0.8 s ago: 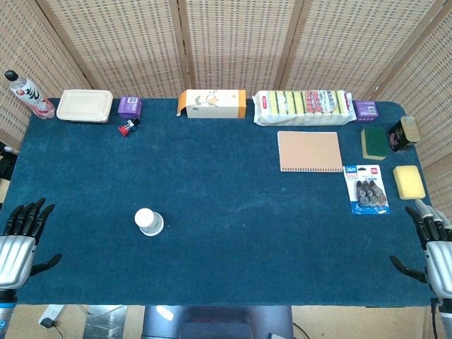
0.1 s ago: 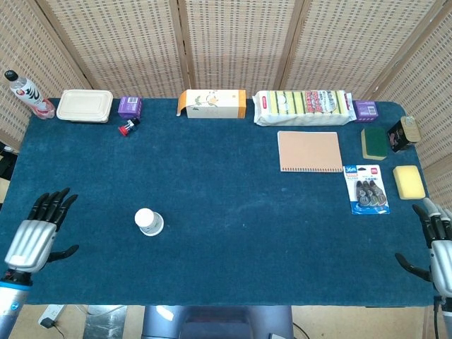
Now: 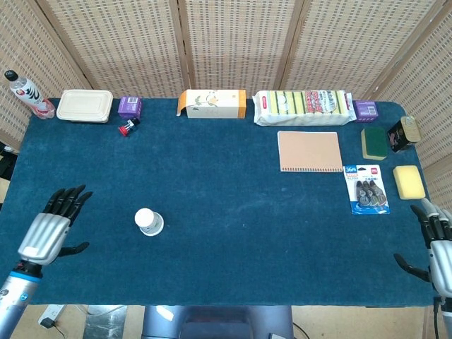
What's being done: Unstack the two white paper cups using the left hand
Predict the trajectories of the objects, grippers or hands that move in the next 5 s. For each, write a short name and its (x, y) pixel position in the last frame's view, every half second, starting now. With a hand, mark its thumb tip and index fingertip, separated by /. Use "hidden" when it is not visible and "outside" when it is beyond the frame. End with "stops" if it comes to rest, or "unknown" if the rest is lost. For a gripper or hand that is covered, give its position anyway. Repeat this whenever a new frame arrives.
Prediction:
white paper cup: (148, 221) (148, 221) (148, 221) (148, 221) (148, 220) (143, 215) (124, 207) (118, 210) (125, 215) (131, 218) (134, 220)
white paper cup: (150, 222) (150, 222) (150, 222) (150, 222) (150, 222) (150, 222) (150, 222) (150, 222) (152, 223) (157, 224) (160, 225)
left robot hand: (88, 244)/(92, 193) (117, 238)/(127, 197) (135, 235)/(149, 199) (139, 232)/(151, 203) (140, 229)/(149, 206) (135, 224)/(143, 201) (114, 217)/(121, 193) (108, 219)/(114, 196) (116, 223)/(122, 201) (123, 225)/(129, 203) (126, 227)/(133, 205)

